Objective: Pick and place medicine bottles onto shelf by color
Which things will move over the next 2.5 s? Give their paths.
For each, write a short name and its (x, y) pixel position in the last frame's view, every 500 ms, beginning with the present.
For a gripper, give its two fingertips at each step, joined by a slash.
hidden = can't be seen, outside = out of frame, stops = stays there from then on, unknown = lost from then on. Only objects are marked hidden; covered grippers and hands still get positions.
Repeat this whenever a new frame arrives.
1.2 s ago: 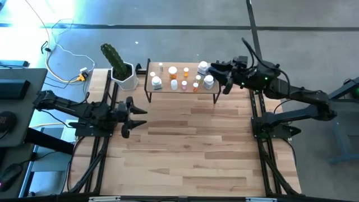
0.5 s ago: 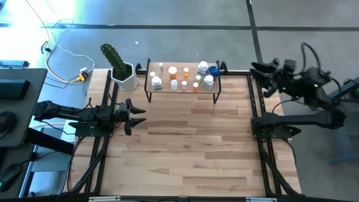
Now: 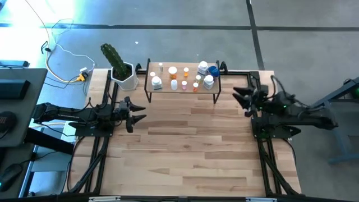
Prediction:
robot's right gripper: (232, 93)/(233, 87) (224, 104)/(225, 99) (227, 106)/(227, 101) stops

